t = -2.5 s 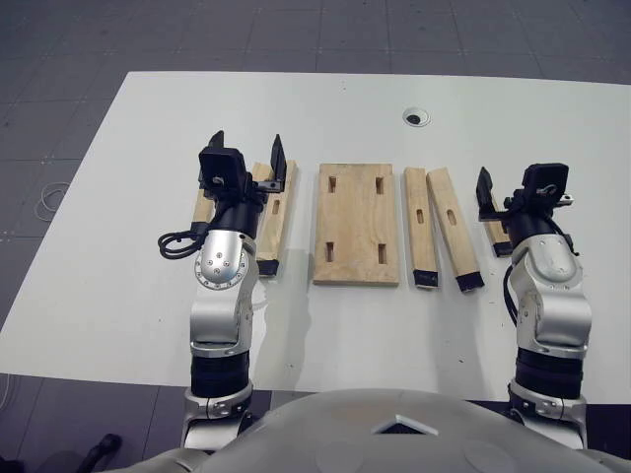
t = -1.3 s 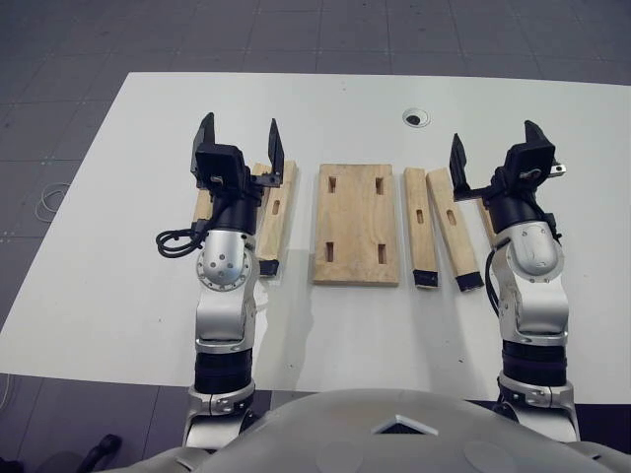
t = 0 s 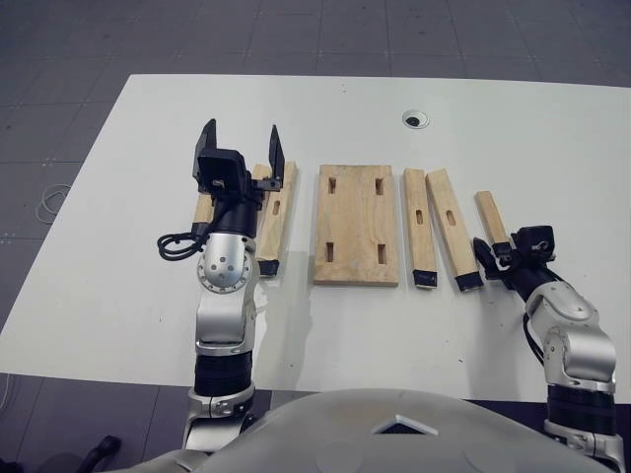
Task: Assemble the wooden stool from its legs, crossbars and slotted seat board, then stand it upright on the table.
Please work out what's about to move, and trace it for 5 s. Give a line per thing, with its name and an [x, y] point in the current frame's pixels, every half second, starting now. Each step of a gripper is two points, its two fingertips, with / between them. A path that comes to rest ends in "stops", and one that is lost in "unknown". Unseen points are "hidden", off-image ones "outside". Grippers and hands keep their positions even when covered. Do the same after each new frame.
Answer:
short wooden crossbar: [494, 224] [489, 219] [469, 123] [387, 57] [349, 64] [345, 74] [344, 76] [343, 75] [335, 84] [284, 128] [216, 169]
left gripper: [213, 119]/[274, 124] [213, 121]/[274, 126] [250, 87]/[303, 84] [345, 67]/[360, 50] [353, 64]/[369, 46] [363, 57]/[380, 40] [359, 56]/[369, 43] [351, 57]/[358, 47] [341, 65]/[349, 57] [283, 115]/[296, 112] [215, 156]/[228, 154]
right gripper: [474, 237]/[513, 234] [479, 234]/[504, 233] [464, 150]/[485, 145] [392, 102]/[415, 89] [362, 112]/[385, 94] [359, 120]/[381, 100] [358, 121]/[380, 101] [357, 125]/[381, 101] [359, 146]/[393, 110] [397, 170]/[430, 145] [420, 175]/[454, 153]

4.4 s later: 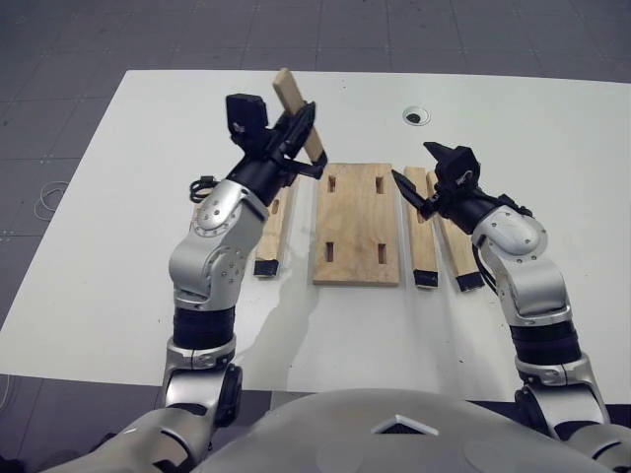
short wooden crossbar: [301, 118] [215, 168] [222, 176] [227, 177] [228, 180] [229, 181] [225, 183] [213, 184] [205, 182] [213, 176] [210, 182]
slotted wooden leg: [244, 222] [244, 222] [244, 222] [244, 222] [244, 222] [243, 222] [240, 222] [232, 221] [228, 218] [234, 213] [233, 218]
left gripper: [300, 105]/[314, 102] [214, 154]/[227, 152] [221, 164]/[233, 162] [225, 164]/[237, 163] [226, 168]/[238, 166] [227, 170]/[239, 168] [222, 171]/[234, 169] [208, 171]/[221, 169] [199, 169]/[212, 166] [205, 162]/[218, 159] [193, 167]/[211, 165]
right gripper: [391, 169]/[424, 143] [420, 174]/[455, 152] [419, 177]/[454, 156] [420, 177]/[454, 156] [423, 176]/[458, 155] [426, 174]/[461, 154] [428, 172]/[463, 152] stops

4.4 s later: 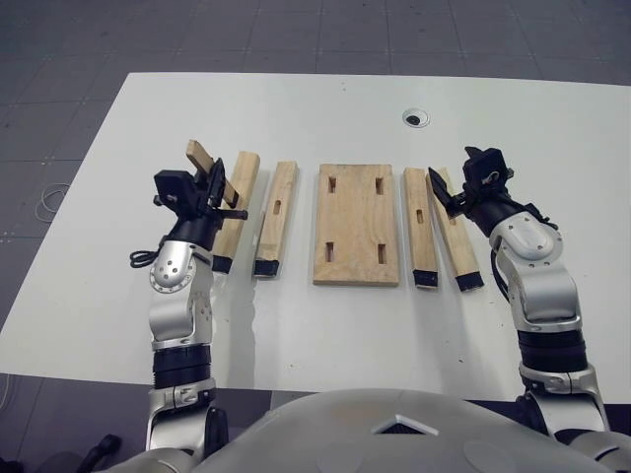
short wooden crossbar: [213, 174] [211, 180] [209, 186] [212, 191] stops
slotted wooden leg: [235, 212] [234, 217] [233, 222] stops
left gripper: [207, 161]/[220, 158] [195, 166]/[213, 164] [184, 170]/[206, 170] [167, 163]/[194, 165] [108, 62]/[134, 60] [153, 45]/[169, 42] [154, 47]/[168, 44] [153, 55]/[167, 52] [168, 89]/[181, 86] [175, 114]/[187, 112] [156, 73]/[169, 71]

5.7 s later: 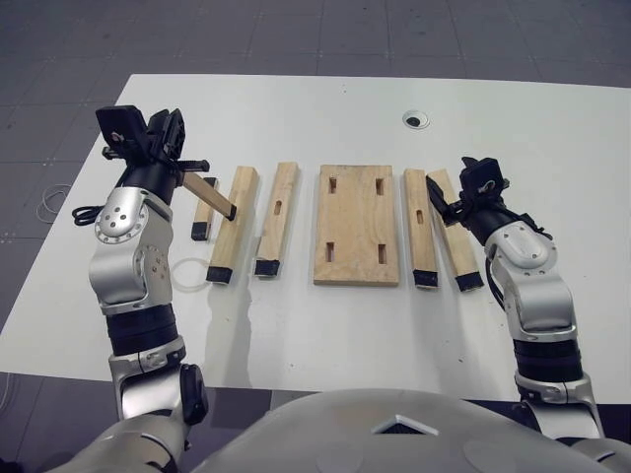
short wooden crossbar: [205, 192] [213, 189] [216, 190] [217, 190] [206, 169] [196, 140] hidden hidden [407, 0] stops
slotted wooden leg: [233, 225] [234, 222] [235, 222] [235, 222] [230, 206] [260, 117] [355, 19] [420, 26] [433, 45] stops
left gripper: [167, 110]/[178, 109] [125, 92]/[144, 92] [124, 175]/[154, 177] [204, 253]/[233, 256] [203, 239]/[232, 241] [229, 155]/[259, 155] [311, 67]/[337, 65] [363, 89]/[379, 86] [371, 111]/[383, 110] [369, 113]/[380, 111] [364, 114]/[381, 113]
right gripper: [426, 175]/[461, 158] [428, 176]/[463, 158] [430, 176]/[465, 158] [429, 176]/[465, 157] [429, 173]/[464, 155] [428, 155]/[449, 141] [420, 106]/[431, 88] [400, 68]/[434, 33] [388, 56]/[418, 23] [394, 53]/[409, 33] [391, 51]/[406, 31]

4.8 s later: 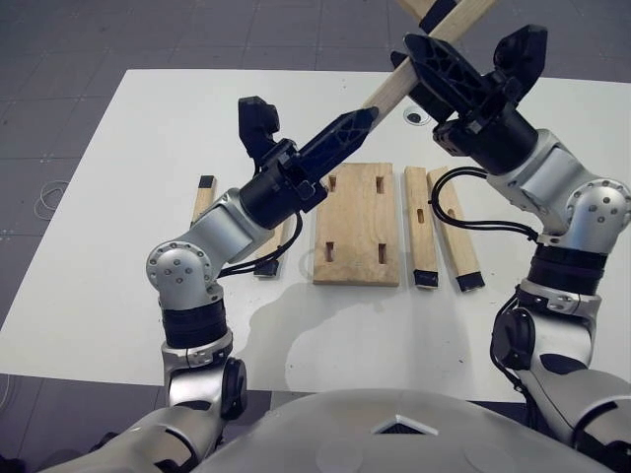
short wooden crossbar: [404, 0] [409, 0] [426, 0] [376, 70] [370, 68] [368, 64] [371, 60] [376, 91] [380, 126] [378, 136] [380, 147]
slotted wooden leg: [433, 44] [427, 45] [451, 48] [437, 77] [433, 75] [431, 74] [434, 71] [437, 91] [439, 115] [434, 129] [435, 148]
slotted wooden seat board: [356, 224] [356, 224] [356, 224] [356, 224] [356, 224] [356, 224] [355, 233] [354, 236] stops
left gripper: [367, 110]/[379, 108] [359, 120]/[385, 120] [334, 179]/[345, 184] [326, 202]/[347, 230] [324, 213]/[342, 244] [315, 224]/[331, 254] [299, 220]/[313, 252] stops
right gripper: [391, 54]/[405, 35] [391, 45]/[408, 25] [420, 52]/[427, 39] [401, 109]/[393, 124] [397, 109]/[389, 123] [396, 105]/[388, 121] [399, 102]/[391, 117] [404, 125]/[395, 141] [408, 151]/[398, 169] [405, 160]/[394, 177] [407, 171]/[394, 189]

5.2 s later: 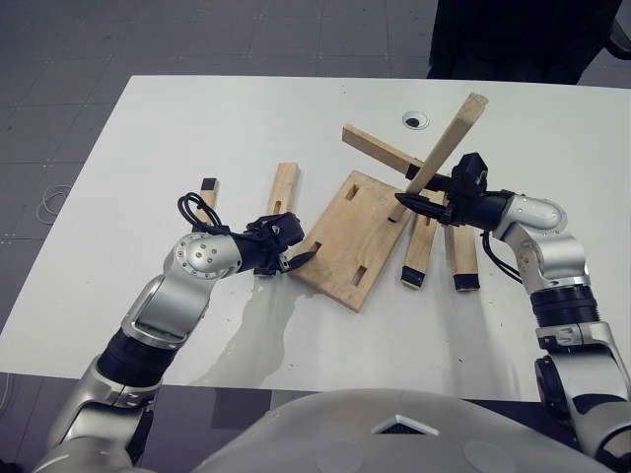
short wooden crossbar: [382, 152] [379, 156] [383, 146] [385, 141] [385, 145] [385, 147] [383, 147] [379, 148] [379, 148] [377, 147] [371, 145]
slotted wooden leg: [438, 158] [435, 164] [437, 155] [440, 147] [441, 151] [440, 153] [438, 154] [435, 157] [435, 158] [433, 156] [426, 152]
left gripper: [301, 220]/[317, 252] [301, 220]/[317, 252] [301, 219]/[317, 252] [300, 214]/[317, 245] [302, 213]/[320, 245] [303, 215]/[320, 246] [301, 211]/[319, 242] stops
right gripper: [408, 176]/[394, 195] [407, 179]/[392, 199] [410, 170]/[395, 190] [410, 167]/[398, 186] [410, 171]/[398, 191] [409, 173]/[398, 193] [407, 175]/[395, 194] [402, 182]/[389, 202] [409, 195]/[394, 216] [417, 200]/[402, 224] [414, 191]/[398, 215]

